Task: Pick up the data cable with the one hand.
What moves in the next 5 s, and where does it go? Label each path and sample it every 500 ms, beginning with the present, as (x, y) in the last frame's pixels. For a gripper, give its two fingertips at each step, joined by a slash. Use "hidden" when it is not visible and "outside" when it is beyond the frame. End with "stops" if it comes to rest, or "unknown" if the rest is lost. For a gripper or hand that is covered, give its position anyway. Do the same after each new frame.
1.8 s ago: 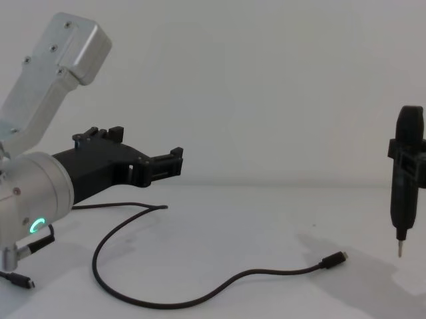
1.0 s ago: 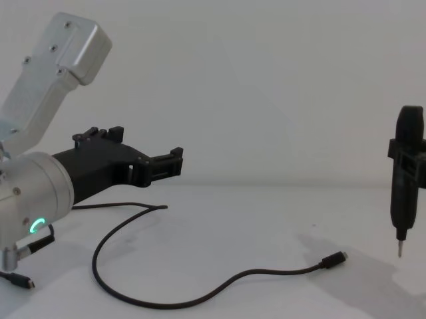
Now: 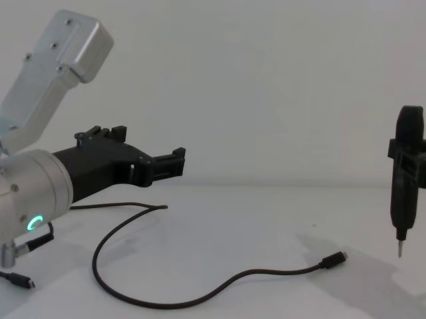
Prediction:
black data cable: (169, 259) (169, 259) (169, 259) (169, 259) (169, 259) (169, 259) (169, 259) (169, 259) (169, 259) (166, 257) (161, 254)
left gripper: (181, 159)/(121, 134) (195, 169)/(140, 142) (215, 196)/(166, 170) (230, 221)/(183, 195) (243, 245)/(197, 219) (254, 264)/(209, 237) (262, 274)/(217, 245) (264, 285)/(220, 251) (256, 282)/(226, 257) (247, 277)/(232, 263) (240, 272)/(234, 266)

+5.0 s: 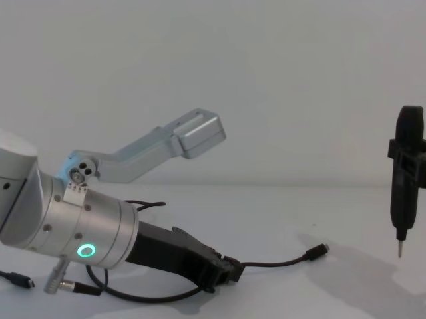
black data cable: (161, 254) (160, 243) (160, 228) (160, 225) (160, 222) stops
black test pen: (406, 175) (409, 146) (407, 82) (382, 92) (357, 102) (342, 111) (346, 115) (352, 119) (355, 120) (352, 120) (350, 120)
left gripper: (240, 272)/(234, 266) (238, 255)/(233, 249) (238, 231)/(232, 226) (238, 227)/(232, 222) (238, 223)/(232, 218) stops
right gripper: (392, 149)/(409, 148) (397, 120)/(413, 120) (397, 53)/(413, 56) (373, 62)/(388, 65) (350, 71)/(363, 75) (335, 82)/(348, 85) (339, 87)/(353, 89) (346, 92)/(359, 95) (347, 94)/(361, 96) (345, 93)/(359, 96) (342, 93)/(356, 96)

